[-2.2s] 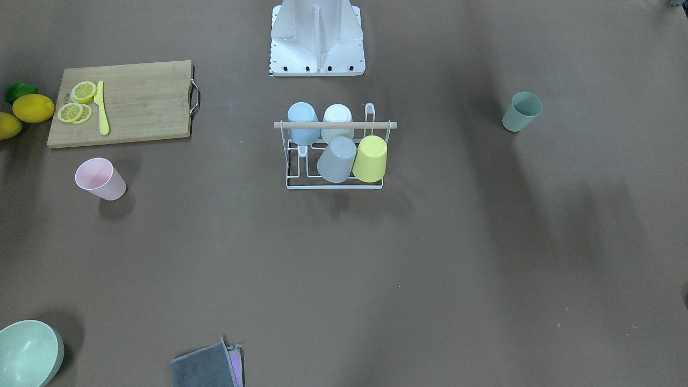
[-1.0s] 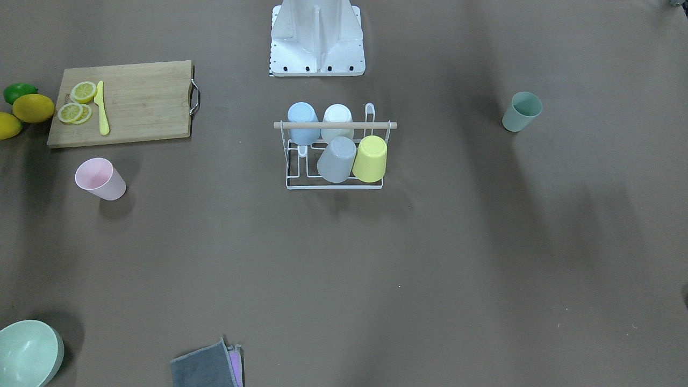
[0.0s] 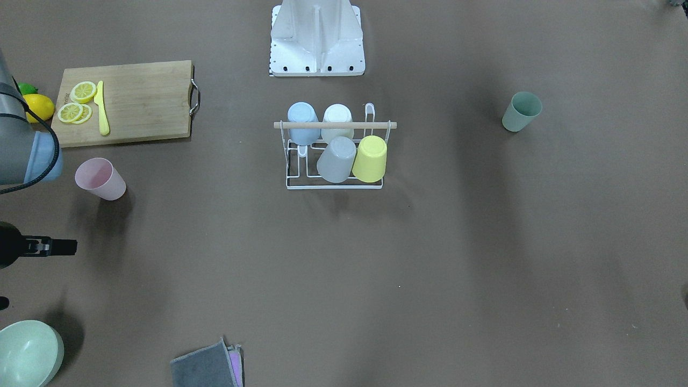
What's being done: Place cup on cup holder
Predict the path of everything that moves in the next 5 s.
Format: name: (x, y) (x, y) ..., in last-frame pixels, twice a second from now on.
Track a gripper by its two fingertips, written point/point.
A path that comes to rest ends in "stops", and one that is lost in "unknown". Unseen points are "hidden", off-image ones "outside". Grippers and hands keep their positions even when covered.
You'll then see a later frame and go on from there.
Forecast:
robot's left gripper: outside outside outside outside outside/(664, 222) (668, 209)/(621, 215) (632, 188)/(589, 187) (606, 169)/(567, 167) (558, 168)/(523, 168) (565, 162)/(530, 161) (567, 150)/(533, 150)
robot's right gripper: (72, 247)/(25, 245) (107, 230)/(61, 235) (112, 213)/(69, 221) (115, 204)/(73, 210) (119, 199)/(78, 203) (125, 194)/(85, 198) (124, 188)/(86, 192) (127, 186)/(89, 190) (127, 185)/(92, 188) (126, 185)/(96, 187) (119, 191)/(90, 193)

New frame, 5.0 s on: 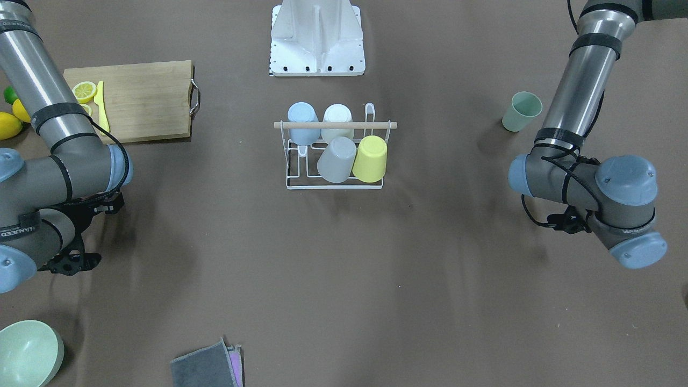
pink cup: hidden (79, 185) (89, 184) (106, 181) (122, 178) (129, 165) (134, 157) (147, 155) (162, 153) (181, 151) (206, 146)
robot's left gripper: (568, 150)/(533, 150) (558, 149)/(525, 150) (556, 135)/(524, 138) (549, 129)/(516, 131) (543, 125)/(511, 128) (545, 122)/(513, 124) (545, 119)/(514, 122) (538, 109)/(511, 112) (531, 105)/(508, 108) (531, 103)/(510, 106) (540, 106)/(519, 110)
robot's right gripper: (119, 190)/(90, 192) (108, 196)/(78, 200) (114, 190)/(87, 198) (135, 179)/(116, 195) (145, 166)/(136, 192) (145, 149)/(145, 180) (146, 138)/(152, 174) (153, 136)/(160, 173) (177, 132)/(184, 168) (195, 128)/(201, 162) (213, 122)/(219, 153)

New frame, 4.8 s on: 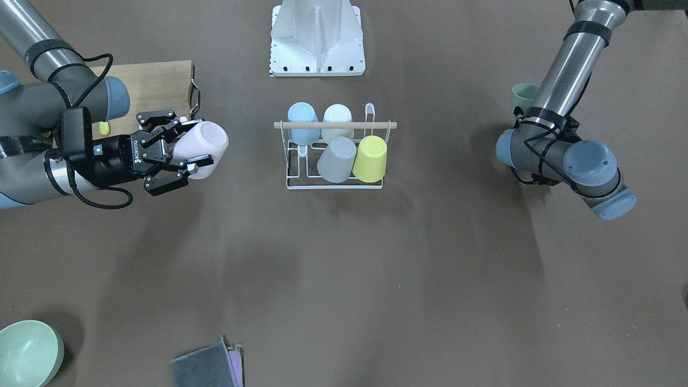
pink cup: (200, 148) (220, 141) (250, 138) (274, 135) (291, 131) (307, 127) (305, 146) (303, 162) stops
green cup: (525, 103) (532, 110) (560, 141) (575, 169) (578, 192) (581, 215) (587, 207) (589, 197) (536, 162) (487, 139) (443, 134)
robot's left gripper: (537, 104)/(516, 108) (554, 111)/(533, 113) (585, 132)/(564, 131) (587, 178)/(565, 177) (596, 208)/(574, 201) (598, 219)/(576, 205) (600, 214)/(579, 194) (606, 205)/(584, 183) (556, 163)/(538, 135) (495, 153)/(479, 126) (452, 146)/(434, 120)
robot's right gripper: (206, 125)/(211, 157) (235, 112)/(242, 142) (258, 107)/(267, 135) (278, 115)/(287, 142) (296, 110)/(307, 136) (308, 106)/(320, 131) (311, 105)/(323, 130) (304, 104)/(320, 137) (288, 111)/(302, 147) (246, 109)/(259, 152) (205, 106)/(222, 157)

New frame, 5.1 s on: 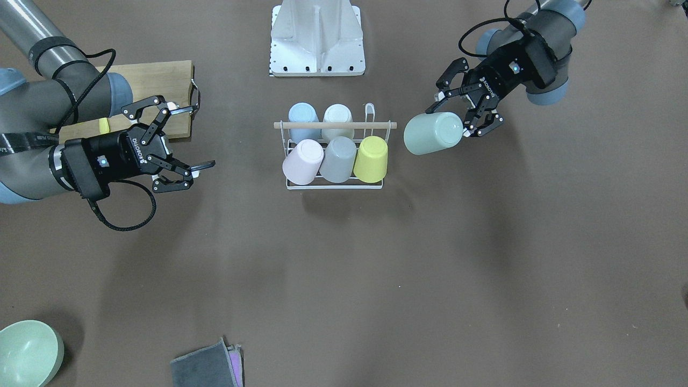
green cup: (433, 132) (429, 118) (425, 104) (414, 95) (394, 92) (380, 92) (379, 97) (377, 102) (376, 109) (373, 118) (373, 119)
robot's left gripper: (446, 141)/(428, 116) (442, 124)/(424, 100) (434, 113)/(417, 88) (428, 94)/(410, 69) (401, 91)/(384, 68) (394, 99)/(376, 78) (398, 100)/(379, 78) (394, 108)/(375, 87) (390, 116)/(371, 96) (391, 118)/(371, 97) (404, 123)/(373, 94)
robot's right gripper: (198, 109)/(215, 160) (184, 143)/(194, 177) (190, 167)/(185, 172) (187, 165)/(172, 152) (168, 150)/(140, 140) (117, 151)/(79, 154) (98, 142)/(59, 154) (65, 148)/(23, 163) (29, 159)/outside outside outside

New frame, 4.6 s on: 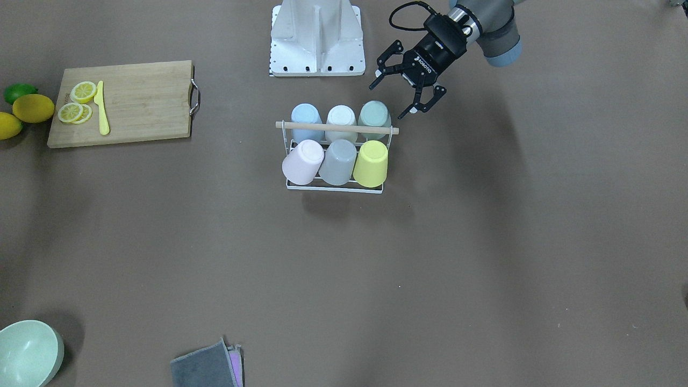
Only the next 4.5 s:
robot's left gripper: (392, 118)/(371, 96) (405, 123)/(374, 94) (465, 179)/(428, 157) (562, 255)/(517, 238) (648, 275)/(596, 266) outside/(671, 237) outside outside outside outside

